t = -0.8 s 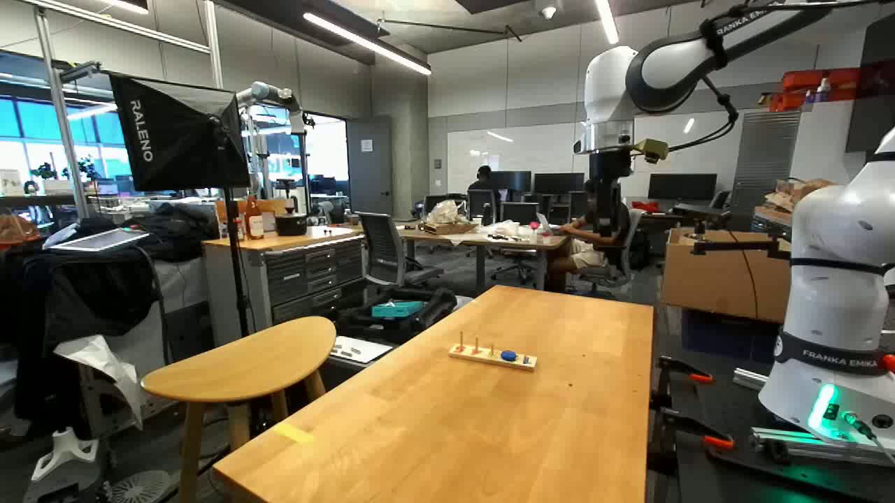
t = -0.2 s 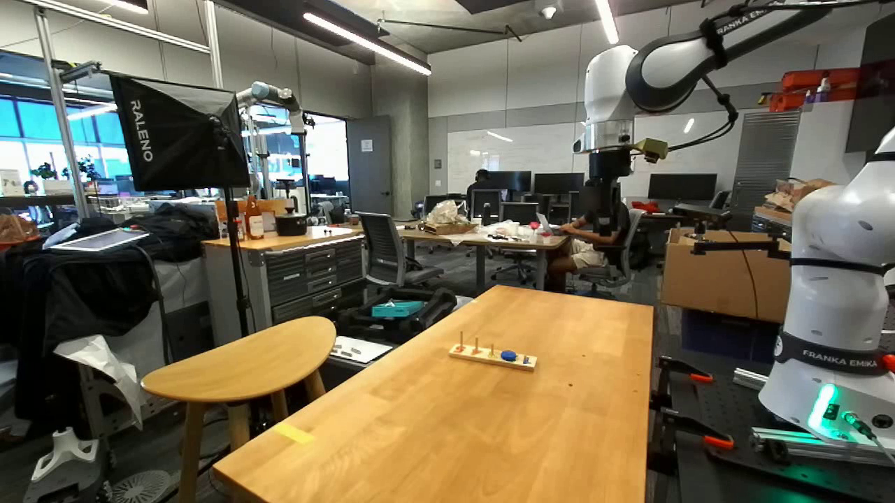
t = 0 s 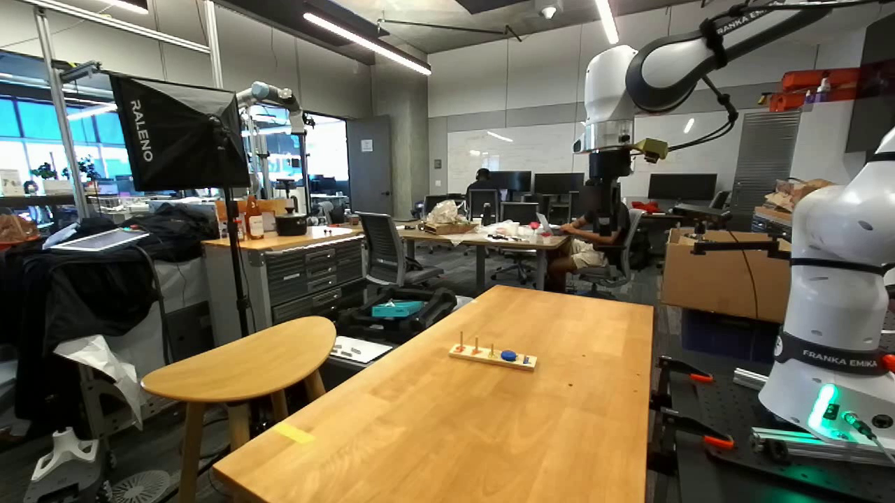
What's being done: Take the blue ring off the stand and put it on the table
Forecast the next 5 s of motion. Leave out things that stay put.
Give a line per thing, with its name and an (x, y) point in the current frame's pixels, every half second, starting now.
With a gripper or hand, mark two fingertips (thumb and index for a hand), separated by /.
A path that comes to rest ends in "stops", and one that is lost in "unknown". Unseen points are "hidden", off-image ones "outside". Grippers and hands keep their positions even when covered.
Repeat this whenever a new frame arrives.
human hand: outside outside (723, 256)/(712, 263) (719, 269)/(707, 276) (719, 274)/(708, 282) (723, 275)/(710, 282) (722, 278)/(708, 285) (720, 279)/(707, 286) (718, 279)/(706, 287) stops
gripper: (611, 230)/(605, 236) (606, 236)/(600, 243) (555, 279)/(544, 289) (526, 312)/(513, 324) (516, 332)/(505, 348) (511, 339)/(500, 355) (513, 342)/(502, 358) stops

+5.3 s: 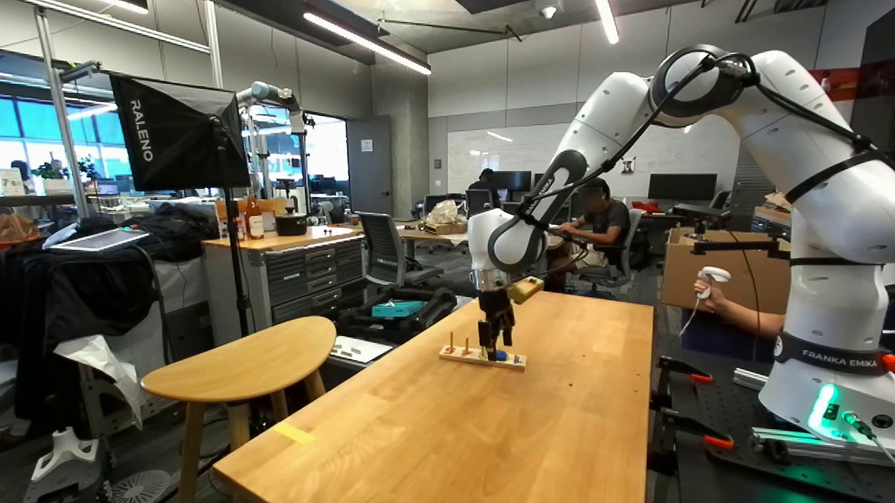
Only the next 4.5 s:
blue ring: (499, 355) (498, 356) (497, 356) (496, 356) (495, 358) (492, 340) (496, 326) (507, 331) (510, 340) (510, 342)
human hand: (708, 277)/(695, 285) (711, 274)/(698, 282) (714, 271)/(702, 280) (714, 273)/(701, 281) (717, 268)/(703, 276) (728, 269)/(715, 278) (734, 278)/(721, 286) (736, 272)/(722, 280) (757, 238)/(745, 245) (790, 205)/(779, 217)
gripper: (508, 346)/(495, 360) (504, 353)/(494, 364) (502, 351)/(490, 363) (500, 352)/(488, 365) (499, 356)/(492, 362) (494, 344)/(487, 349) (500, 322)/(493, 327) (514, 329)/(506, 335) (514, 313)/(499, 324) (515, 255)/(504, 263)

